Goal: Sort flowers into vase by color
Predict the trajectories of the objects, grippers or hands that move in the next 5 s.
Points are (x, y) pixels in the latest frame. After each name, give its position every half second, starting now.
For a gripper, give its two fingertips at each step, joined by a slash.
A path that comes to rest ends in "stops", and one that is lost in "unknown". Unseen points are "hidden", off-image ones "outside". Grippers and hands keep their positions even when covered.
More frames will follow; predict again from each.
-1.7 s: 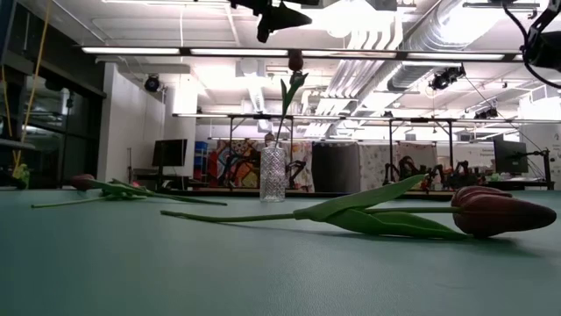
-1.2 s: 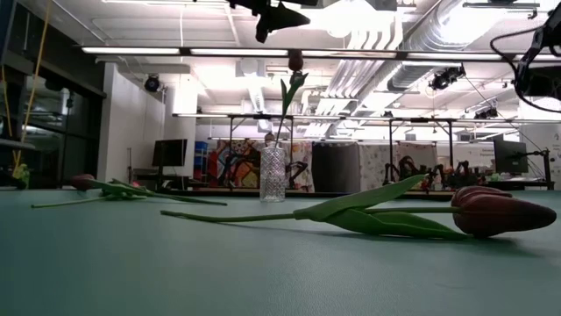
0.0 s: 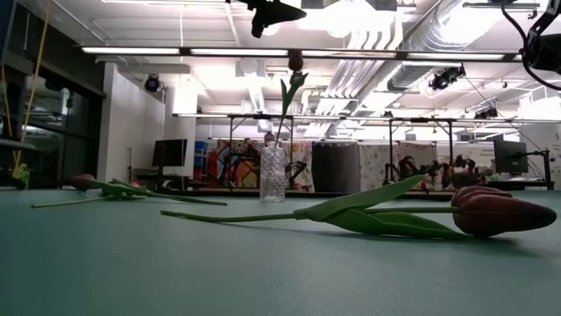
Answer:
dark red tulip with broad leaves: (386, 212) (386, 212) (386, 212) (386, 212) (386, 212) (386, 212) (386, 212) (375, 179) hidden (269, 14) (260, 47)
robot's left gripper: (307, 14)/outside (307, 14)/outside (289, 16)/outside (277, 61)/(277, 44) (280, 66)/(278, 47) (310, 128)/(296, 120) (327, 210)/(318, 216) (316, 209)/(316, 209) outside outside (265, 42)/(265, 42)
robot's right gripper: outside outside outside outside outside outside outside outside outside outside outside/(377, 2)

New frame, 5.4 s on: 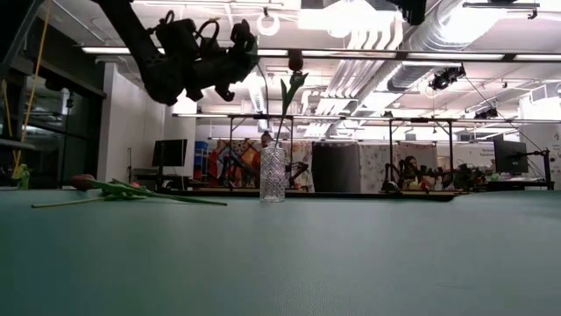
dark red tulip with broad leaves: (258, 68) (259, 79) (261, 89) (270, 97) (279, 105) (280, 106) (282, 106) (293, 108) stops
robot's left gripper: (260, 60)/(260, 60) (260, 71)/(260, 71) (261, 77)/(261, 77) (277, 80)/(277, 79) (280, 89)/(283, 83) (269, 100)/(272, 89) (234, 128)/(237, 121) (187, 162)/(191, 156) (143, 173)/(145, 172) (128, 197)/(125, 199) (136, 182)/(129, 187)
robot's right gripper: outside outside outside outside outside outside outside outside outside/(350, 1) outside/(351, 5) outside/(352, 8)

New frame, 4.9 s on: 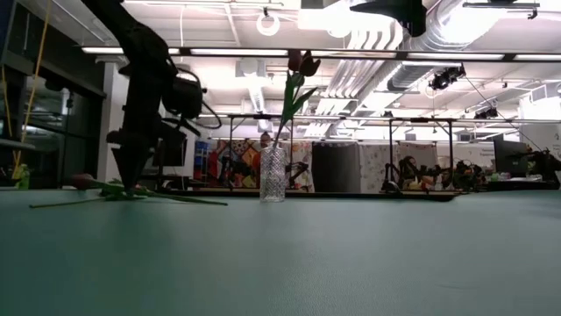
dark red tulip: (134, 190) (134, 190) (137, 190) (141, 190) (142, 190) (136, 180) (149, 130) (161, 80) (186, 48) (218, 30) (250, 11)
dark purple tulip: (147, 193) (147, 193) (147, 193) (151, 194) (154, 194) (153, 194) (157, 194) (161, 193) stops
robot's left gripper: (132, 186)/(127, 188) (143, 185)/(135, 188) (141, 195)/(132, 200) (143, 186)/(134, 194) (155, 191)/(147, 198) (151, 187)/(150, 187) (173, 121)/(173, 121) (199, 64)/(199, 64) (233, 34)/(233, 34) (264, 4)/(264, 4) (264, 6)/(264, 6)
robot's right gripper: outside/(352, 8) outside/(352, 8) outside/(352, 8) outside/(352, 8) outside/(352, 9) outside/(352, 10) outside outside outside (274, 34)/(269, 11) (271, 34)/(270, 25)

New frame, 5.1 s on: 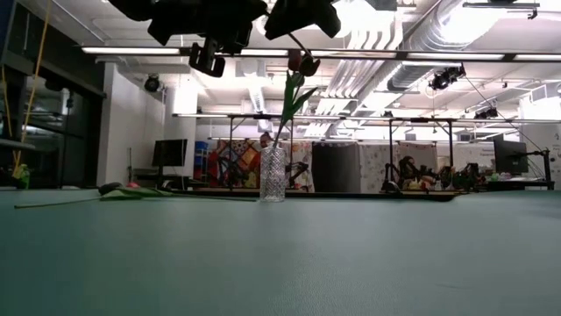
dark red tulip: (256, 7) (287, 13) (317, 19) (311, 2) (302, 2) (301, 2) (274, 6) (241, 19) (235, 10) (255, 41) (260, 59)
robot's left gripper: (264, 6)/(264, 6) (265, 31)/(267, 24) (257, 52)/(257, 43) outside outside outside outside (238, 28)/(238, 28) (235, 7)/(235, 7) (255, 55)/(256, 55) (256, 64)/(256, 64)
robot's right gripper: (271, 34)/(271, 28) (273, 34)/(273, 34) (309, 32)/(309, 32) outside outside outside outside outside outside stops

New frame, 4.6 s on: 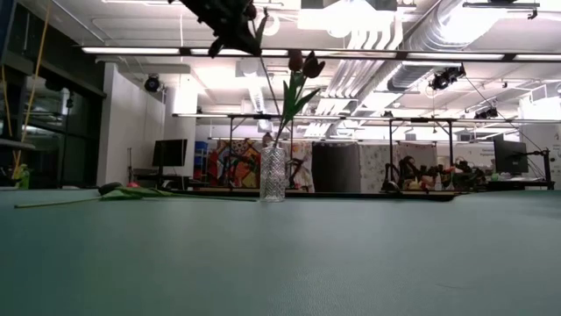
dark red tulip: (259, 49) (260, 62) (260, 75) (271, 97) (277, 104) stops
bright pink-red tulip: (95, 197) (95, 197) (95, 197) (95, 197) (95, 197) (95, 197) (95, 197) (96, 197) (103, 187) (111, 131) (124, 76)
dark purple tulip: (163, 193) (163, 193) (163, 193) (163, 193) (163, 193) (163, 193) (163, 193) (163, 193) (166, 188) (171, 151) (173, 107)
robot's left gripper: (259, 55)/(259, 55) (258, 67)/(258, 67) (258, 75)/(258, 75) (256, 78)/(262, 73) (221, 33)/(228, 23) (163, 95)/(176, 89) (95, 160)/(117, 162) (102, 191)/(122, 191) (109, 202)/(111, 202) (115, 132)/(115, 132) (137, 82)/(137, 82)

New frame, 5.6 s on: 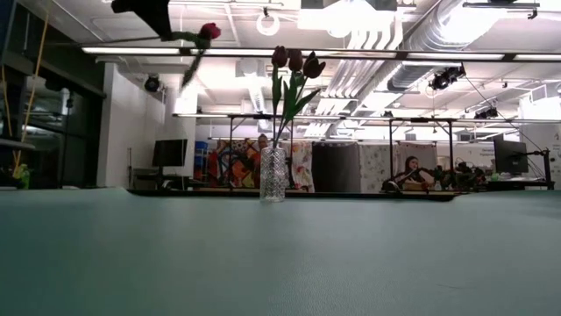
dark purple tulip: (189, 75) (250, 191) (252, 198) stops
robot's left gripper: (169, 42)/(169, 42) (177, 28)/(177, 28) outside outside outside outside outside outside outside outside outside

